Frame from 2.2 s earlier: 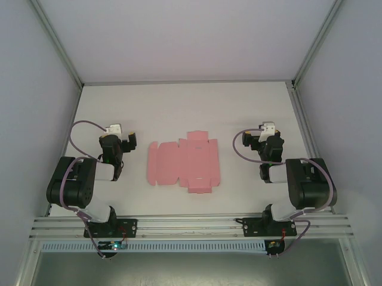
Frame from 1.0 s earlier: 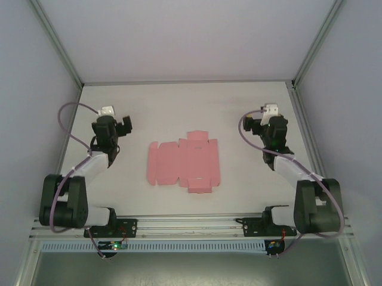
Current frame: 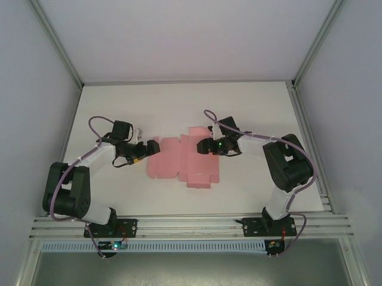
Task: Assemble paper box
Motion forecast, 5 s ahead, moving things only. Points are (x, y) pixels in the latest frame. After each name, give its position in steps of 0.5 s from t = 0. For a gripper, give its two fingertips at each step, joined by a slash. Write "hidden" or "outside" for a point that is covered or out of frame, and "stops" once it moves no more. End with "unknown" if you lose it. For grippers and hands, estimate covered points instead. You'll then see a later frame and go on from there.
pink paper box: (186, 157) (186, 155) (188, 148) (192, 131) (199, 112) (200, 105) (202, 105) (202, 125) (198, 158) stops
robot's left gripper: (144, 159)/(159, 151) (149, 161)/(161, 155) (164, 148)/(164, 148) (167, 127)/(167, 127) (172, 121)/(172, 121) (168, 115)/(169, 115) (152, 113)/(165, 116) (134, 118)/(155, 115) (149, 118)/(168, 114) (161, 123)/(177, 120) (170, 132)/(185, 131)
robot's right gripper: (197, 149)/(207, 150) (198, 148)/(207, 148) (200, 146)/(209, 146) (220, 124)/(231, 121) (228, 123)/(232, 117) (232, 121)/(233, 117) (233, 115)/(233, 115) (224, 136)/(224, 136) (216, 136)/(216, 136) (212, 134)/(212, 134) (212, 133)/(212, 133)

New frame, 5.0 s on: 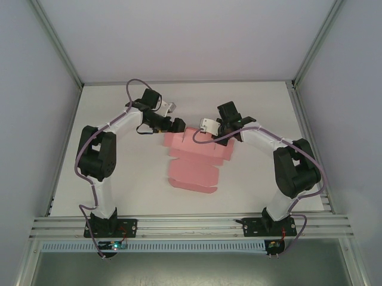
pink paper box: (196, 157) (192, 157) (192, 151) (193, 145) (191, 145) (190, 144) (195, 145) (200, 146) (202, 145) (202, 147) (204, 150)
robot's left gripper: (170, 131)/(185, 131) (173, 128)/(189, 128) (165, 129)/(182, 127) (139, 133)/(157, 128) (153, 139)/(168, 135) (161, 138)/(175, 134) (160, 138)/(177, 136) (142, 134)/(160, 131) (151, 126)/(166, 120) (169, 130)/(178, 130) (179, 142)/(187, 143)
robot's right gripper: (212, 133)/(212, 133) (211, 136)/(211, 135) (210, 130)/(210, 130) (215, 127)/(215, 127) (214, 126)/(214, 126) (212, 128)/(212, 128) (208, 130)/(208, 130) (215, 126)/(215, 126) (213, 126)/(213, 126) (214, 126)/(214, 126) (215, 129)/(215, 129)

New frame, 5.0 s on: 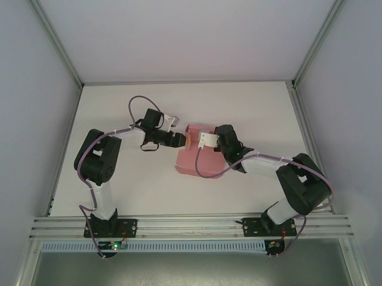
pink paper box: (204, 150) (201, 152) (198, 152) (195, 154) (195, 153) (194, 151) (194, 147) (194, 134) (194, 131) (193, 128) (193, 126)
robot's left gripper: (179, 142)/(187, 143) (184, 142)/(191, 144) (184, 138)/(186, 139) (180, 139)/(181, 139) (173, 142)/(182, 143) (177, 138)/(184, 139) (179, 136)/(179, 136) (175, 120)/(175, 120) (174, 117)/(174, 117) (172, 116)/(172, 116) (170, 114)/(170, 114)
robot's right gripper: (215, 129)/(215, 129) (211, 133)/(211, 133) (211, 135)/(211, 135) (208, 136)/(208, 136) (208, 137)/(208, 137) (210, 136)/(210, 136) (212, 135)/(222, 117) (218, 102)/(239, 87) (210, 110)/(228, 97) (210, 106)/(229, 96) (220, 116)/(239, 106)

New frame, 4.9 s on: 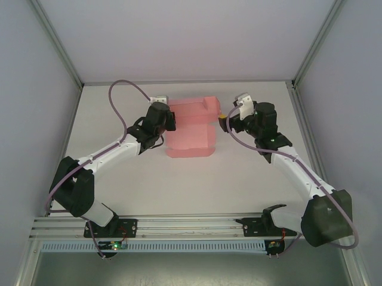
pink paper box: (192, 126) (194, 125) (195, 127) (192, 128) (186, 125) (188, 132) (186, 133) (183, 132) (184, 132) (188, 127) (191, 118)
robot's right gripper: (221, 115)/(240, 104) (222, 119)/(241, 110) (215, 113)/(232, 103) (203, 113)/(220, 102) (228, 111)/(247, 99) (223, 99)/(233, 94) (204, 119)/(207, 113) (196, 118)/(203, 111) (195, 121)/(199, 115) (198, 104)/(199, 104) (202, 92)/(202, 92)

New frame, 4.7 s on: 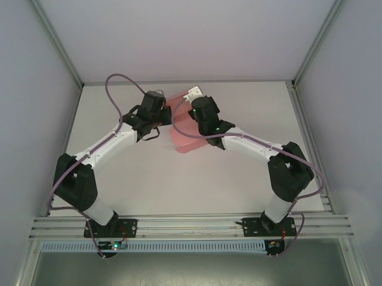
pink paper box: (189, 121) (193, 115) (191, 118) (188, 124) (187, 125) (188, 125) (188, 124) (184, 124) (164, 122) (162, 125) (178, 130)
robot's left gripper: (168, 115)/(168, 115) (169, 115)/(169, 115) (167, 117)/(167, 117) (164, 119)/(164, 119) (163, 116)/(163, 116) (166, 115)/(166, 115) (164, 116)/(164, 116) (161, 115)/(161, 115) (159, 106)/(159, 106) (184, 128)/(184, 128) (212, 146)/(199, 151)
robot's right gripper: (201, 97)/(201, 97) (201, 90)/(201, 90) (197, 95)/(200, 94) (200, 96)/(221, 84) (194, 104)/(211, 93) (198, 98)/(202, 95) (199, 96)/(199, 96) (184, 109)/(200, 97) (220, 90)/(231, 88) (249, 106)/(272, 107) (249, 115)/(272, 116)

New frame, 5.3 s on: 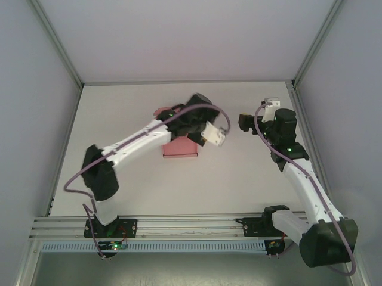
pink paper box: (178, 130) (178, 130) (178, 130) (179, 131) (182, 130) (190, 125) (193, 127) (195, 129) (197, 131) (195, 133) (193, 135)
robot's left gripper: (218, 116)/(208, 137) (135, 99)/(155, 105) (143, 116)/(156, 119) (159, 119)/(164, 122) (162, 123)/(162, 123) (175, 111)/(175, 111) (181, 110)/(181, 110) (185, 115)/(185, 115) (183, 122)/(184, 122) (181, 138)/(185, 139) (166, 137)/(184, 139)
robot's right gripper: (242, 113)/(264, 112) (208, 111)/(227, 101) (191, 115)/(202, 105) (191, 116)/(198, 110) (193, 115)/(194, 114) (207, 108)/(207, 107) (209, 105)/(210, 105) (214, 116)/(214, 116) (212, 122)/(212, 122) (208, 135)/(209, 135) (208, 137)/(208, 137)

